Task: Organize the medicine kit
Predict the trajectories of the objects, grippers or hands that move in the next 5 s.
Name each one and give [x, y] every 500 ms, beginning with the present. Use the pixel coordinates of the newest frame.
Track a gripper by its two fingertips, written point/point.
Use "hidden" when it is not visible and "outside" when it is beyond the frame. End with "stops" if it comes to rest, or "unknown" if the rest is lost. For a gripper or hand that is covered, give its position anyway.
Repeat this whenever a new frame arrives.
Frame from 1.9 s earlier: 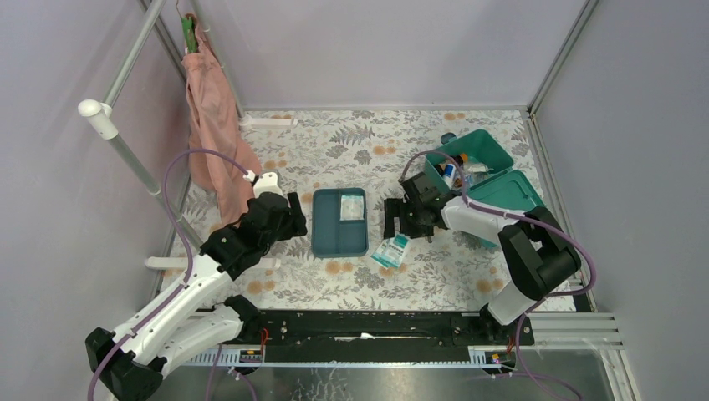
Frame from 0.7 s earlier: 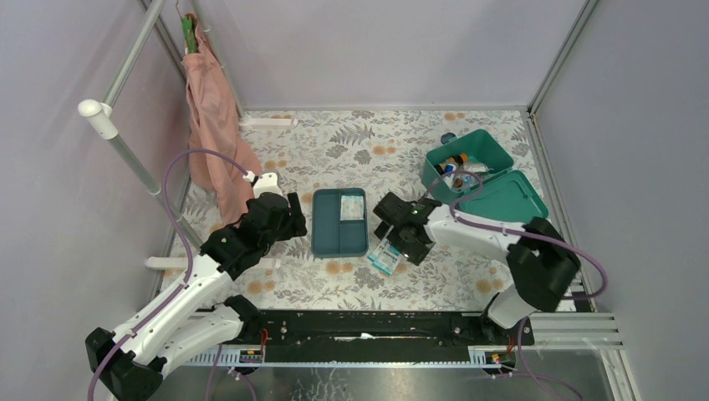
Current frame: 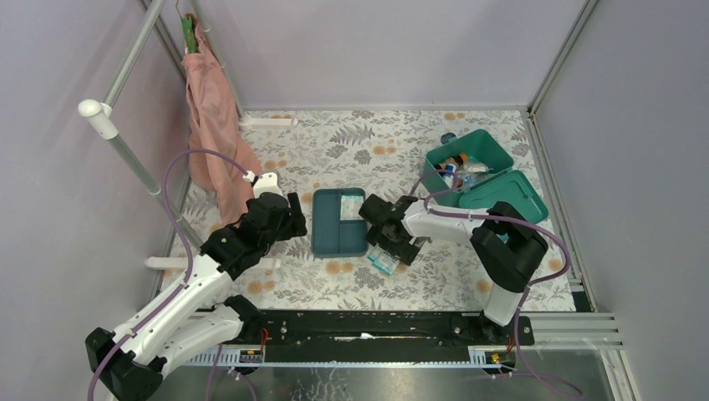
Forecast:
teal and white sachet: [387, 255] [387, 254] [388, 253] [390, 252] [391, 251] [389, 247] [377, 231] [361, 231] [353, 235] stops
robot's right gripper: [376, 244]/[402, 261] [375, 246]/[400, 262] [379, 249]/[400, 262] [382, 251]/[402, 259] [382, 251]/[402, 254] [386, 251]/[406, 251] [370, 232]/[390, 233] [351, 233]/[370, 231] [340, 236]/[363, 232] [349, 232]/[375, 228] [378, 240]/[406, 235]

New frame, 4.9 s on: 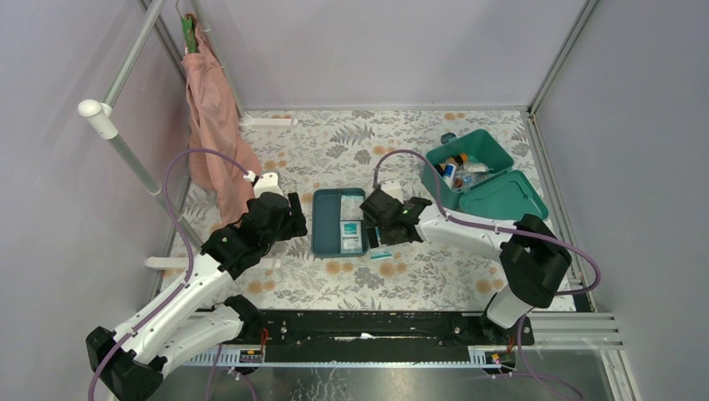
teal and white sachet: [380, 244] [380, 244] [380, 244] [380, 244] [383, 242] [388, 238] [390, 234] [371, 227] [359, 226] [356, 231] [357, 234]
robot's left gripper: [279, 222]/[305, 218] [286, 226]/[311, 223] [290, 227]/[316, 221] [284, 232]/[309, 224] [288, 237]/[313, 229] [301, 242]/[325, 236] [315, 249]/[338, 244] [299, 239]/[323, 231] [288, 240]/[314, 232] [283, 239]/[312, 229] [281, 237]/[311, 228]
robot's right gripper: [376, 240]/[404, 235] [370, 245]/[398, 239] [365, 245]/[393, 238] [367, 243]/[391, 237] [373, 240]/[390, 236] [383, 240]/[401, 237] [381, 231]/[400, 229] [357, 220]/[375, 217] [345, 221]/[362, 215] [344, 230]/[363, 224] [344, 227]/[364, 221]

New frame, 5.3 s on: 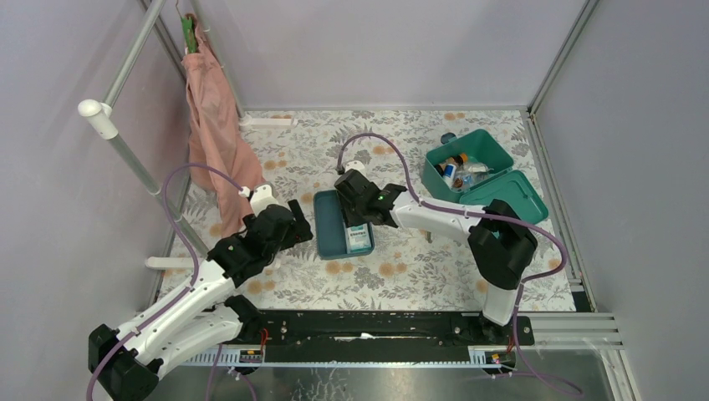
black-handled scissors: [422, 218] [422, 218] [422, 218] [422, 218] [422, 218] [422, 218] [421, 218] [420, 217] [388, 214] [345, 211] [333, 220]
robot's left gripper: [279, 234]/[309, 225] [279, 234]/[309, 225] [279, 234]/[309, 225] [279, 234]/[309, 225] [281, 236]/[311, 227] [281, 236]/[311, 228] [281, 236]/[311, 228] [282, 236]/[312, 229] [283, 238]/[313, 230] [267, 220]/[299, 211] [257, 221]/[290, 212]
robot's right gripper: [346, 219]/[358, 215] [351, 225]/[359, 222] [356, 233]/[363, 231] [358, 214]/[370, 210] [416, 210]/[438, 207] [418, 222]/[435, 218] [420, 222]/[429, 220] [422, 221]/[426, 220] [400, 211]/[404, 210] [345, 212]/[349, 211] [333, 223]/[337, 222]

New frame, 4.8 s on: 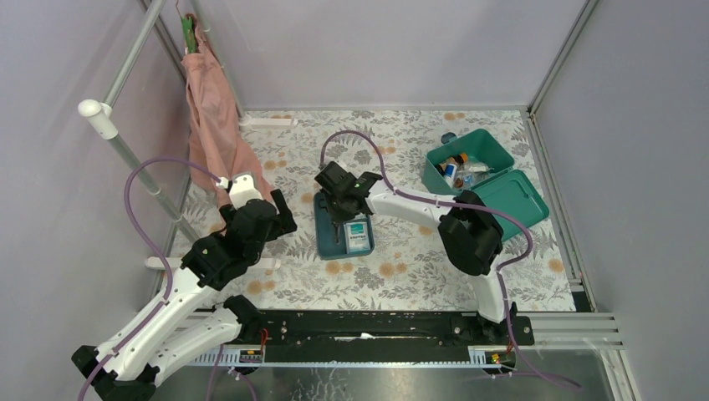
green medicine box with hinged lid: [484, 186] [484, 186] [484, 186] [484, 186] [484, 186] [484, 186] [484, 186] [490, 182] [465, 166] [439, 186] [439, 189]
robot's right gripper: [333, 220]/[337, 219] [333, 227]/[339, 225] [332, 223]/[342, 220] [340, 224]/[350, 222] [391, 154]/[412, 158] [430, 144]/[452, 153] [426, 146]/[446, 153] [432, 156]/[440, 158] [418, 182]/[420, 182] [407, 225]/[412, 223] [395, 206]/[412, 202]

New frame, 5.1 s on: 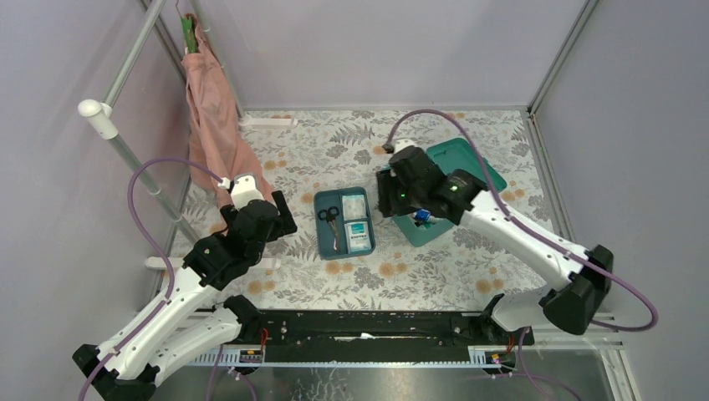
teal divided tray: [345, 224] [345, 224] [345, 224] [342, 224] [339, 211] [349, 146] [417, 172] [417, 177] [420, 182] [419, 189] [417, 197]
teal and white sachet: [358, 236] [358, 236] [358, 236] [358, 234] [357, 222] [372, 161] [440, 180] [441, 183] [443, 189] [442, 196] [440, 204]
white gauze packet: [353, 207] hidden hidden hidden hidden [354, 117] [419, 150] hidden hidden hidden hidden
black-handled scissors: [331, 225] [331, 225] [331, 226] [330, 226] [329, 217] [341, 155] [410, 179] [411, 185] [414, 189] [414, 197] [412, 205]
robot's left gripper: [257, 222]/[290, 213] [256, 222]/[289, 213] [256, 222]/[289, 213] [256, 222]/[289, 213] [253, 221]/[285, 211] [253, 209]/[284, 198] [272, 210]/[303, 201] [282, 215]/[313, 209] stops
robot's right gripper: [378, 208]/[395, 204] [338, 230]/[352, 228] [339, 231]/[347, 230] [343, 230]/[345, 229] [339, 221]/[339, 221] [353, 152]/[353, 152] [424, 177]/[424, 177] [422, 181]/[422, 181] [425, 187]/[425, 187] [425, 191]/[425, 191] [425, 203]/[425, 203]

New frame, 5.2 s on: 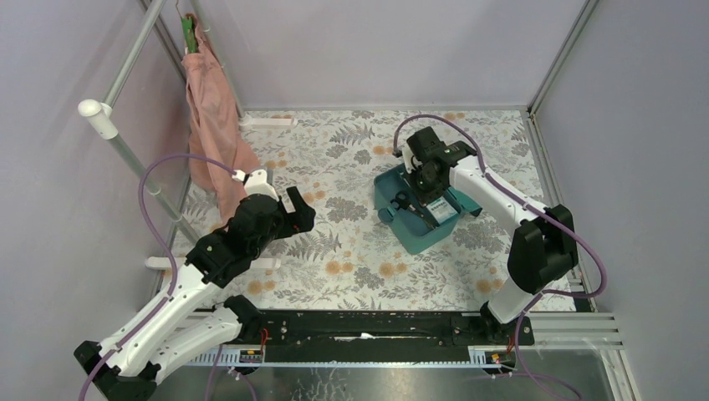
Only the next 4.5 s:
teal divided tray: [417, 199] [397, 207] [386, 208] [375, 209] stops
teal and white sachet: [439, 207] [420, 211] [409, 212] [397, 212] stops
black-handled scissors: [411, 208] [393, 215] [382, 218] [372, 221] stops
green medicine box with hinged lid: [430, 198] [411, 202] [403, 203] [394, 204] [391, 204] [391, 204] [391, 203] [391, 200] [390, 194] [382, 201]
robot's left gripper: [284, 217]/[315, 211] [283, 223]/[313, 217] [282, 224]/[313, 217] [295, 224]/[325, 218] [311, 216]/[340, 209] stops
robot's right gripper: [421, 206]/[421, 206] [376, 216]/[378, 214] [370, 197]/[379, 191] [478, 160]/[490, 168] [465, 194]/[474, 204] [450, 205]/[455, 215] [443, 196]/[442, 207] [445, 181]/[441, 192] [443, 148]/[446, 158] [414, 175]/[424, 181]

